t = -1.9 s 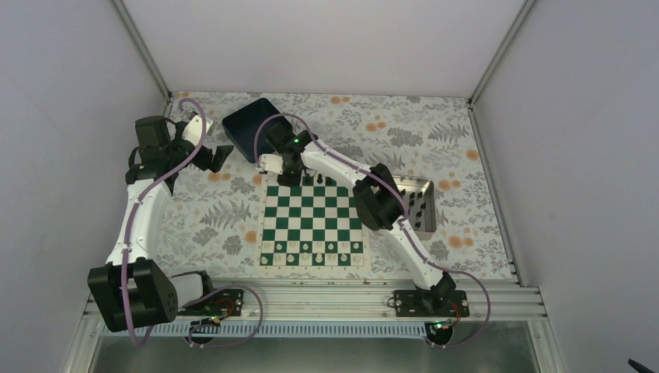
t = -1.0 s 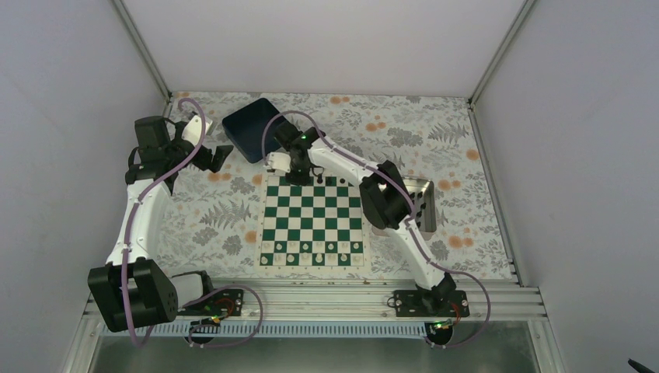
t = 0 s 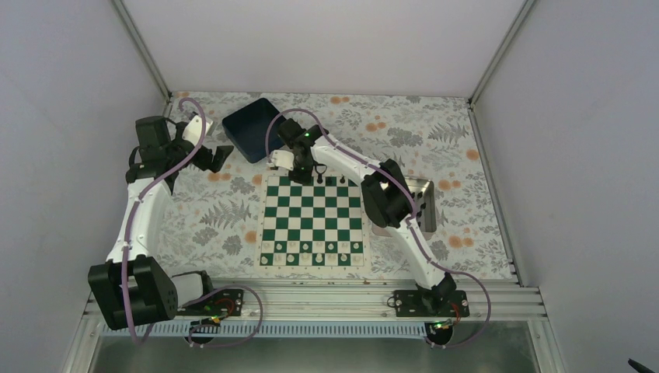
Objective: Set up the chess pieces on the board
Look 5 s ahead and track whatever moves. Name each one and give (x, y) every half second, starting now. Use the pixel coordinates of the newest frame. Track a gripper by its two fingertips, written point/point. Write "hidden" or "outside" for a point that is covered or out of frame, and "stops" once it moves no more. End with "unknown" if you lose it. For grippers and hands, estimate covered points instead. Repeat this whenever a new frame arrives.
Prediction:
robot's right gripper: (297, 180)/(298, 177) (297, 181)/(297, 178) (297, 183)/(298, 176) (304, 164)/(308, 151) (350, 176)/(356, 164) (334, 185)/(338, 172) (329, 184)/(331, 175) (328, 179)/(329, 176) stops

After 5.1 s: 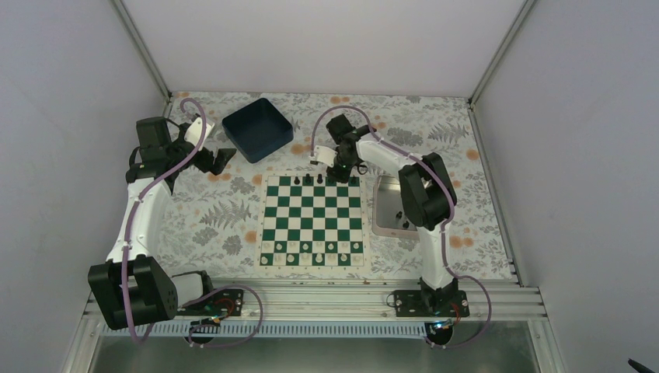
robot's right gripper: (331, 178)/(331, 176) (331, 178)/(332, 176) (331, 182)/(334, 172) (375, 164)/(382, 153) (405, 207)/(413, 198) (397, 223)/(404, 213) (396, 220)/(403, 210) (398, 216)/(401, 213) (396, 194)/(397, 192) (332, 147)/(333, 145) (273, 177)/(273, 174)

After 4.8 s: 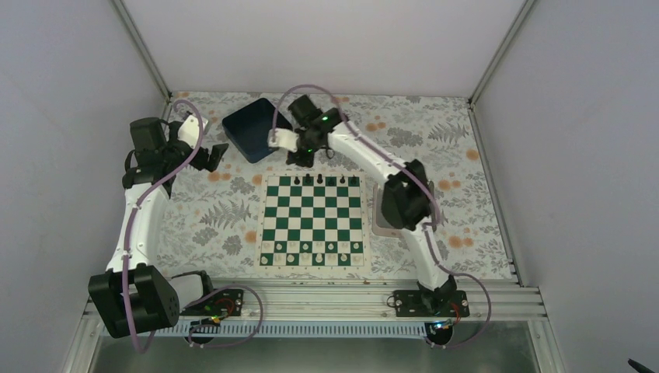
robot's right gripper: (290, 161)/(290, 159) (273, 179)/(273, 177) (275, 176)/(275, 174) (274, 178)/(274, 176) (274, 179)/(274, 177) (274, 180)/(275, 178) (273, 179)/(274, 177) (274, 179)/(274, 177) (274, 181)/(275, 179) (274, 182)/(275, 177) (280, 181)/(282, 171)

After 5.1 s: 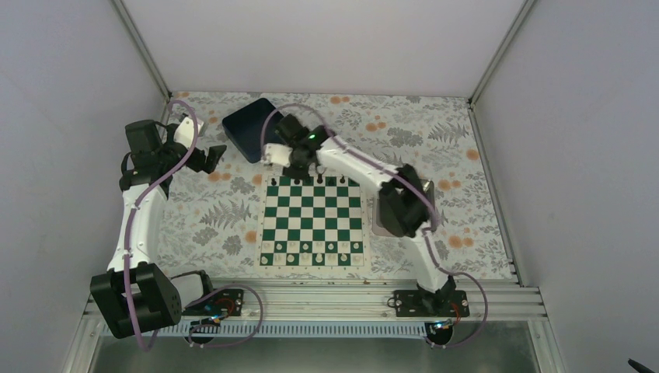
black chess pawn: hidden (407, 213) (407, 213) (407, 213) (407, 213) hidden hidden hidden (272, 192) stops
robot's right gripper: (291, 173)/(293, 161) (398, 175)/(408, 163) (407, 211)/(415, 203) (404, 214)/(410, 208) (404, 214)/(409, 210) (407, 204)/(409, 203) (357, 160)/(358, 158) (280, 173)/(280, 172) (275, 194)/(276, 193) (272, 190)/(273, 188) (274, 190)/(276, 182)

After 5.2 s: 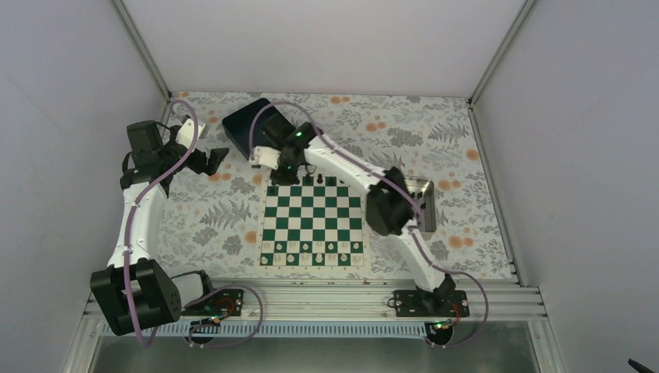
black chess pawn: hidden hidden hidden (403, 193) hidden hidden hidden hidden (284, 191) stops
robot's right gripper: (278, 181)/(281, 171) (394, 181)/(404, 170) (401, 196)/(410, 188) (401, 191)/(409, 183) (401, 194)/(407, 188) (402, 188)/(404, 187) (338, 151)/(339, 149) (291, 187)/(291, 186) (286, 193)/(286, 191) (285, 191)/(285, 189) (285, 193)/(286, 185)

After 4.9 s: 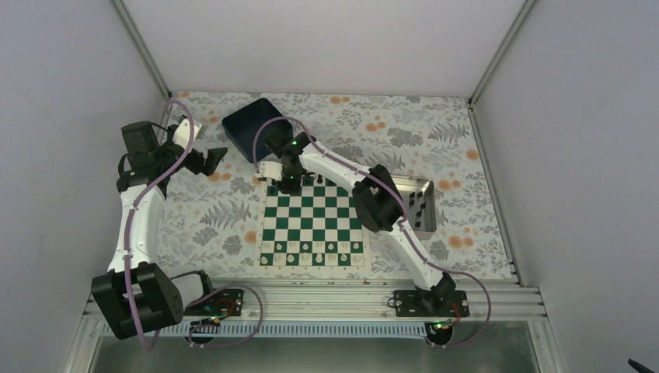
black chess pawn: (411, 204) hidden (411, 204) (411, 204) (411, 204) (410, 202) hidden (295, 193) stops
robot's right gripper: (285, 192)/(286, 187) (297, 177)/(300, 166) (397, 179)/(406, 169) (409, 201)/(419, 193) (410, 206)/(415, 202) (408, 198)/(410, 197) (342, 155)/(343, 153) (299, 191)/(300, 190) (297, 193)/(297, 191) (297, 193)/(297, 191) (299, 194)/(301, 185)

